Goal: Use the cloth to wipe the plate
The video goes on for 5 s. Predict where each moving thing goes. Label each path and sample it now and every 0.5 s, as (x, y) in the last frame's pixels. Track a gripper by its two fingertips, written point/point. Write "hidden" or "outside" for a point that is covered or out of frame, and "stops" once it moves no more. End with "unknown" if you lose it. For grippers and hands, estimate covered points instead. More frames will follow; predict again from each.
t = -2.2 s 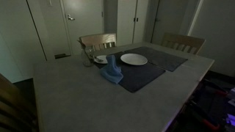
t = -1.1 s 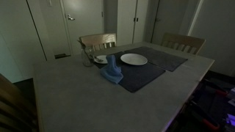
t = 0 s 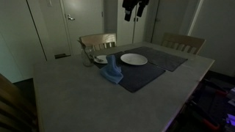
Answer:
gripper: (137, 15)/(127, 19) (138, 17)/(129, 23) (139, 32)/(131, 40) (138, 45)/(130, 52) stops

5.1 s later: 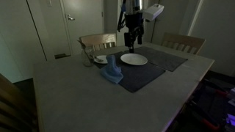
gripper: (139, 44)/(132, 52) (139, 44)/(132, 52) (139, 44)/(132, 52) (139, 44)/(132, 52) (139, 44)/(132, 52) (139, 44)/(132, 52) (139, 44)/(132, 52) (139, 44)/(132, 52) (139, 44)/(132, 52) (139, 44)/(132, 52) (131, 47)/(124, 54)

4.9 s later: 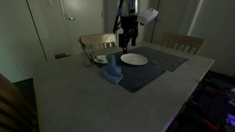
blue cloth: (112, 71) (112, 71) (111, 72) (111, 71) (112, 71) (112, 71) (112, 71) (112, 68) (118, 58) (126, 51) (134, 51)
gripper: (133, 46)/(125, 53) (122, 55)/(114, 60) (116, 59)/(107, 64) (116, 57)/(107, 60) (115, 59)/(105, 62) (116, 63)/(106, 66) (114, 65)/(109, 67) (111, 61)/(110, 62) (116, 51)/(115, 51) (125, 45)/(124, 45) (132, 44)/(131, 44)

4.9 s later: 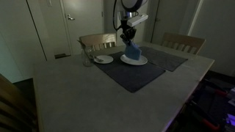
blue cloth: (133, 51) (138, 53) (140, 56) (138, 57) (135, 58) (131, 59) (134, 60) (140, 61) (141, 61) (141, 60) (140, 59)
gripper: (130, 44)/(130, 45) (136, 46)/(136, 47) (138, 50)/(137, 50) (136, 55)/(135, 56) (132, 57)/(131, 57) (128, 58)/(127, 59) (130, 61)/(129, 61) (138, 63)/(137, 63) (139, 62)/(138, 63) (138, 61)/(137, 61) (138, 59)/(137, 59)

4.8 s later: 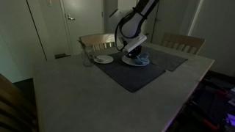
blue cloth: (141, 60) (138, 58) (135, 59) (131, 60) (135, 60) (141, 60) (140, 59) (137, 58) (132, 58) (126, 59) (114, 62)
gripper: (138, 59)/(138, 60) (136, 58)/(135, 59) (131, 58)/(130, 59) (128, 59)/(127, 60) (132, 62)/(131, 62) (138, 61)/(137, 62) (141, 59)/(140, 60) (134, 57)/(133, 58) (130, 58)/(129, 58) (124, 59)/(123, 59) (110, 55)/(109, 55)

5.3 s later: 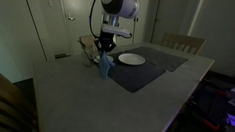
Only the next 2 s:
blue cloth: (105, 65) (105, 70) (108, 73) (110, 75) (110, 75)
gripper: (104, 58)/(102, 58) (106, 65)/(104, 65) (108, 68)/(107, 68) (112, 69)/(110, 69) (116, 65)/(108, 66)

